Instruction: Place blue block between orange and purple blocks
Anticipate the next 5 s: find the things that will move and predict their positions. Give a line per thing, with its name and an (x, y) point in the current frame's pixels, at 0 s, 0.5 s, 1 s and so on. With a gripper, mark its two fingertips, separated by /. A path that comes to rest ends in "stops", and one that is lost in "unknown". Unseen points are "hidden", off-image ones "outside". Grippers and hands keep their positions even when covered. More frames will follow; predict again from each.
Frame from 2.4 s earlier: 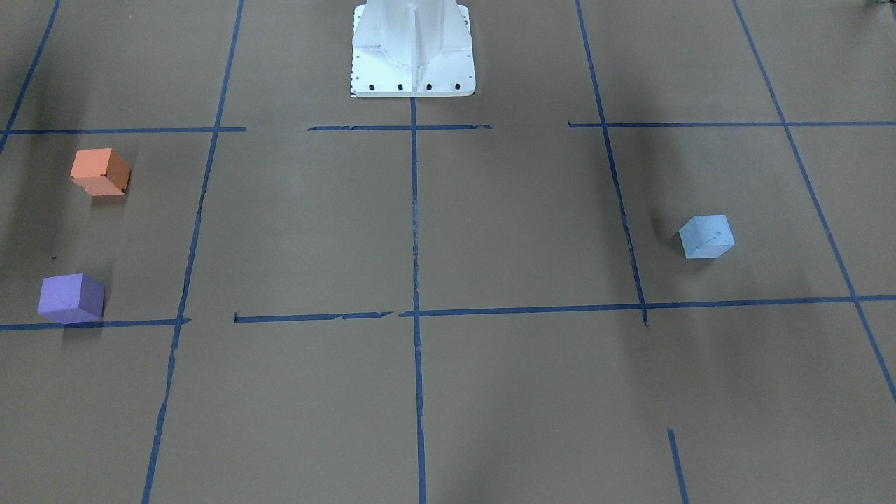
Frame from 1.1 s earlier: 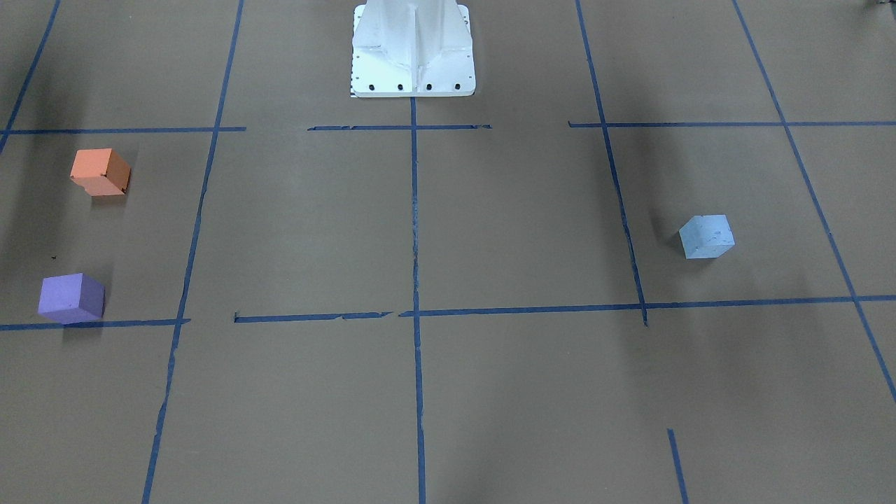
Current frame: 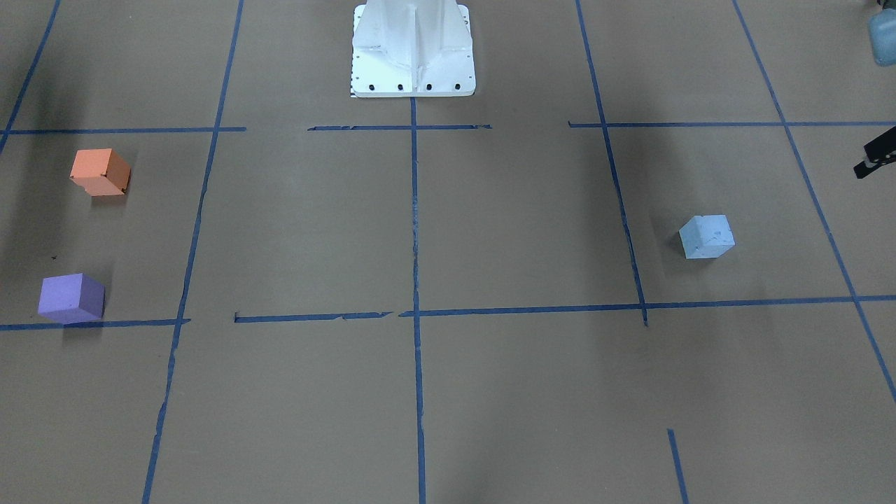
light blue block: (707, 237) (707, 237) (707, 237) (707, 237) (707, 237) (707, 237) (653, 223) (591, 208) hidden hidden hidden
robot's left gripper: outside/(860, 175) (806, 200)/(760, 197) (758, 221)/(710, 217) (740, 230)/(694, 228) (739, 240)/(692, 238) (733, 240)/(689, 239) (711, 225)/(684, 227) (633, 201)/(609, 201) (527, 204)/(502, 201) (458, 222)/(433, 220) (429, 223)/(404, 221)

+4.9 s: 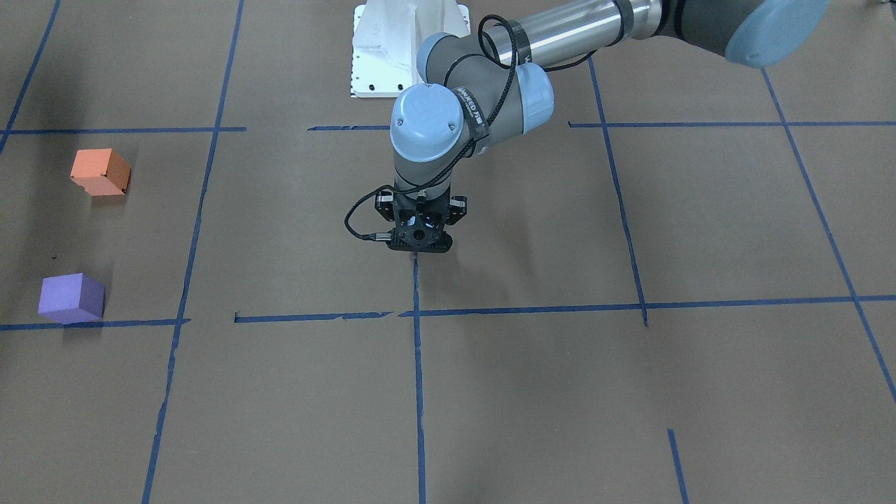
light blue block: hidden hidden (416, 218) (416, 218) (416, 218) (416, 218) (416, 218) (414, 217) (413, 216) (393, 217) (266, 224)
robot's left gripper: (433, 225)/(408, 224) (426, 218)/(401, 216) (435, 219)/(397, 216) (465, 209)/(413, 205) (560, 198)/(507, 194) (659, 175)/(606, 171) (697, 165)/(643, 164) (699, 161)/(645, 161) (699, 158)/(645, 158) stops
robot's right gripper: outside outside outside (48, 162)/outside (236, 170)/(178, 182) (374, 178)/(322, 186) (422, 210)/(372, 215) (442, 220)/(394, 221) (440, 222)/(395, 223) (421, 217)/(390, 217) (314, 220)/(282, 218)

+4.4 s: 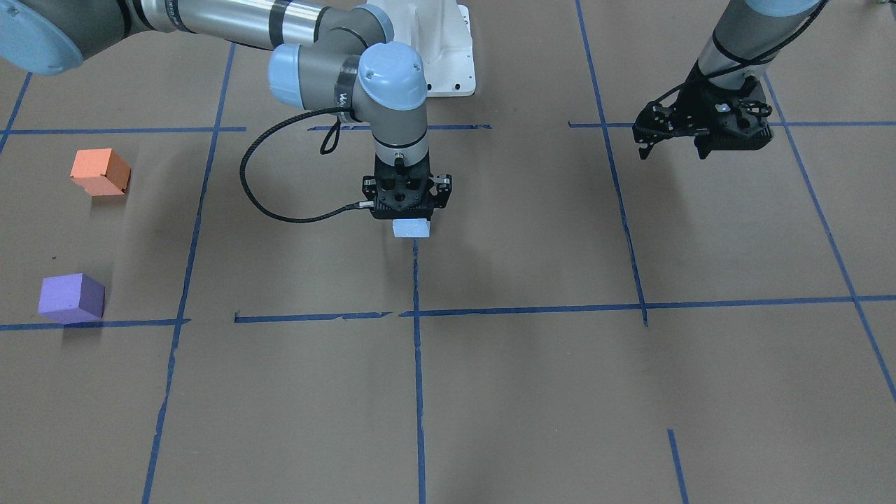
light blue block: (412, 216) (284, 223) (166, 226) (84, 222) (74, 228) (80, 227) (86, 226) stops
robot's right gripper: (427, 219)/(397, 220) (335, 217)/(303, 216) (172, 230)/(136, 228) (101, 222)/(65, 221) (90, 229)/(55, 228) (98, 231)/(65, 230) (107, 229)/(74, 228) (107, 230)/(74, 229) (108, 231)/(76, 231) (107, 233)/(74, 233) (108, 239)/(75, 238)

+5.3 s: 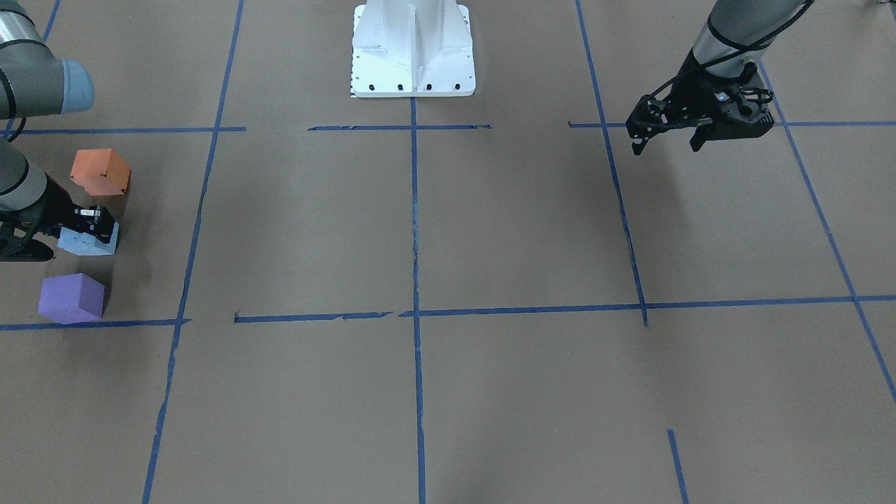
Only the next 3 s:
robot's left gripper: (691, 148)/(638, 151) (691, 147)/(637, 150) (694, 146)/(641, 149) (755, 153)/(697, 151) (880, 170)/(818, 161) outside outside
robot's right gripper: (110, 239)/(73, 239) (116, 236)/(62, 236) (81, 217)/(23, 217) outside outside outside outside

